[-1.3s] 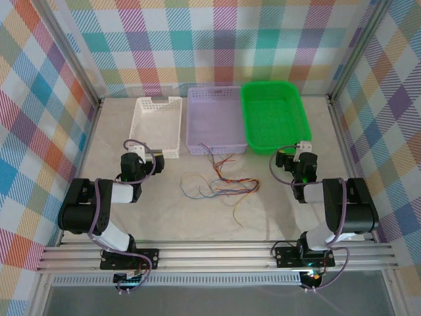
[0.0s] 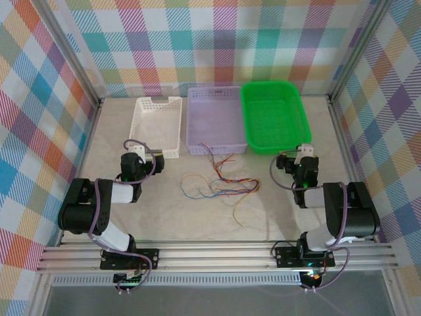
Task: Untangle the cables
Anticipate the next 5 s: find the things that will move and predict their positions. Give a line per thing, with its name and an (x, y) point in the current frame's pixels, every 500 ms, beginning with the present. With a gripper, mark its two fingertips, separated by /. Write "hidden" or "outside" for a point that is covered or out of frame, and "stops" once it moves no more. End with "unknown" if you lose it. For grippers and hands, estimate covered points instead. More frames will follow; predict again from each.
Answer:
robot's left gripper: (137, 157)/(158, 156) (137, 157)/(158, 156) (137, 157)/(158, 156) (131, 149)/(153, 147) (126, 144)/(146, 137) (129, 163)/(147, 151) (136, 167)/(153, 154) stops
robot's right gripper: (283, 152)/(306, 154) (285, 141)/(309, 142) (282, 134)/(301, 139) (273, 151)/(290, 158) (255, 169)/(274, 174) (252, 178)/(270, 182) (254, 185)/(267, 187) (254, 186)/(265, 188) (251, 182)/(261, 183) stops

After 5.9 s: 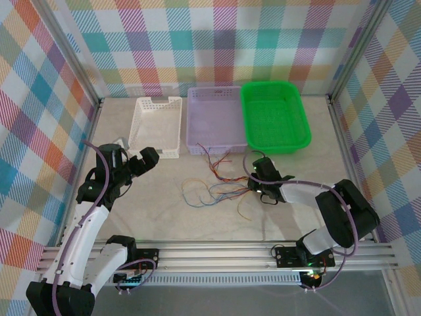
yellow cable: (229, 188) (229, 188) (230, 191) (229, 193) (226, 191) (223, 190) (222, 191) (222, 193) (222, 194) (221, 193) (221, 187)
red cables: (231, 177) (230, 177) (230, 180) (228, 182) (221, 180) (216, 179) stops
blue cables: (221, 190) (221, 190) (222, 194) (223, 199) (221, 200) (219, 200) (219, 202) (219, 204) (219, 206) (218, 206) (218, 201)
robot's left gripper: (135, 165)/(154, 154) (135, 165)/(154, 154) (135, 165)/(154, 154) (153, 167)/(169, 158) (183, 182)/(199, 177) (181, 184)/(201, 183) (199, 189)/(217, 194) (199, 181)/(218, 188) (206, 182)/(221, 191) (212, 183)/(218, 187) (217, 180)/(217, 180)
robot's right gripper: (251, 181)/(257, 182) (251, 181)/(256, 182) (252, 181)/(254, 181) (250, 182)/(251, 182) (244, 178)/(244, 178) (237, 177)/(237, 177) (235, 179)/(235, 179) (233, 181)/(233, 181) (231, 183)/(232, 183) (231, 183)/(231, 183) (232, 180)/(235, 179)

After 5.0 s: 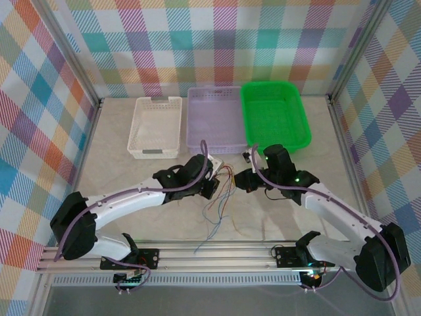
yellow cable: (220, 188) (236, 177) (244, 175) (251, 173) (253, 171) (247, 176) (246, 179) (250, 174) (254, 170) stops
red cables: (216, 182) (223, 172) (227, 170) (231, 169) (232, 169) (226, 178) (227, 177) (235, 170) (243, 162) (242, 161) (240, 166)
blue cables: (216, 201) (236, 189) (240, 186) (242, 183) (242, 175) (232, 182) (233, 182) (238, 177) (243, 171) (244, 170) (244, 174)
robot's left gripper: (216, 182)/(216, 182) (227, 168)/(228, 169) (223, 176)/(224, 176) (227, 170)/(228, 171) (226, 174)/(227, 174) (222, 177)/(223, 177) (223, 178)/(224, 178) (223, 178)/(224, 178) (221, 179)/(227, 182) (219, 179)/(230, 186) (224, 182)/(224, 182)
robot's right gripper: (232, 180)/(234, 179) (236, 178)/(245, 172) (234, 173)/(241, 171) (255, 162)/(256, 162) (258, 161)/(271, 159) (250, 167)/(260, 164) (247, 168)/(254, 166) (252, 169)/(252, 169) (260, 162)/(261, 162) (255, 155)/(255, 155) (254, 154)/(255, 153)

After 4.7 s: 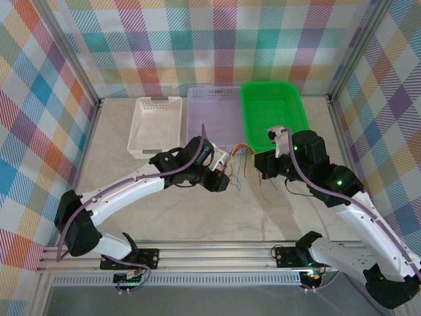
yellow cable: (251, 170) (255, 170) (273, 154) (291, 138) (316, 121) (287, 107) (287, 111) (277, 118) (267, 125) (268, 124) (270, 117)
red cables: (239, 163) (241, 169) (231, 171) (221, 173) (211, 173) (204, 168) (206, 169) (207, 170) stops
blue cables: (243, 171) (245, 176) (240, 178) (235, 180) (228, 180) (220, 175) stops
robot's left gripper: (221, 180)/(227, 183) (224, 182)/(224, 182) (222, 176)/(222, 176) (211, 194)/(211, 194) (189, 184)/(189, 184) (185, 179)/(185, 179) (187, 178)/(187, 178) (187, 178)/(187, 178) (189, 180)/(189, 180) stops
robot's right gripper: (253, 156)/(253, 156) (262, 152)/(262, 152) (281, 137)/(282, 137) (293, 129)/(294, 129) (343, 107)/(344, 107) (307, 91)/(308, 91) (306, 89)/(306, 89) (286, 111)/(286, 111) (275, 125)/(276, 125) (277, 123)/(277, 123) (275, 115)/(279, 115)

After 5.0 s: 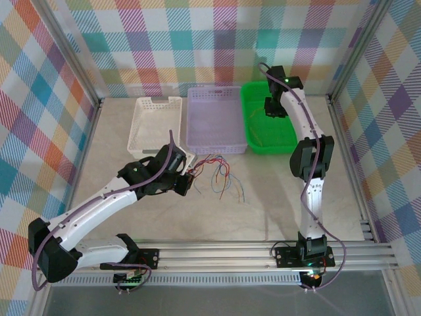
red cables: (209, 171) (210, 172) (210, 172) (212, 173) (214, 173) (214, 174) (216, 174) (220, 174) (223, 164) (223, 164) (221, 170)
blue cables: (221, 177) (221, 178) (221, 178) (222, 178) (222, 178) (222, 179) (223, 179) (225, 178) (221, 166) (223, 170) (220, 177)
robot's left gripper: (190, 181)/(190, 181) (190, 181)/(190, 181) (191, 183)/(191, 183) (193, 183)/(193, 183) (195, 185)/(195, 185) (196, 185)/(196, 185) (196, 185)/(196, 185) (198, 184)/(201, 186) (196, 185)/(206, 190) (193, 189)/(204, 192) (201, 179)/(210, 180)
robot's right gripper: (275, 115)/(279, 115) (270, 116)/(278, 117) (267, 109)/(284, 115) (242, 169)/(252, 167) (227, 173)/(234, 170) (230, 166)/(232, 165) (231, 167)/(232, 167) (237, 156)/(238, 156) (237, 140)/(237, 140) (234, 144)/(234, 144) (231, 147)/(232, 147)

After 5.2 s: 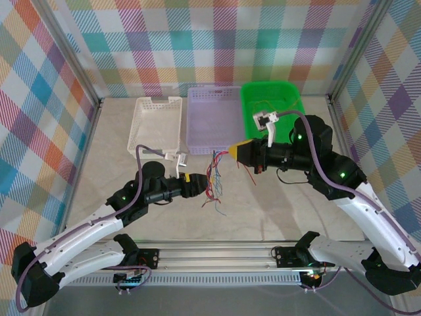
red cables: (220, 171) (219, 171) (220, 173) (222, 176) (221, 179) (205, 186) (190, 192) (204, 194) (213, 193) (231, 189) (252, 190)
blue cables: (217, 178) (216, 178) (217, 179) (219, 180) (218, 183) (206, 189) (196, 198) (205, 199) (211, 199) (229, 195) (261, 194)
robot's left gripper: (202, 178)/(211, 179) (207, 176)/(214, 177) (211, 177)/(213, 177) (210, 179)/(210, 179) (197, 184)/(197, 184) (169, 182)/(169, 182) (168, 181)/(168, 181) (187, 179)/(187, 179) (186, 178)/(186, 178) (183, 182)/(188, 183) (194, 192)/(204, 192)
robot's right gripper: (230, 150)/(230, 149) (229, 150)/(229, 150) (229, 152)/(229, 152) (231, 151)/(231, 151) (254, 147)/(254, 147) (282, 147)/(282, 147) (245, 164)/(251, 163) (214, 175)/(225, 167) (223, 170)/(223, 170) (247, 160)/(248, 159) (247, 151)/(247, 151)

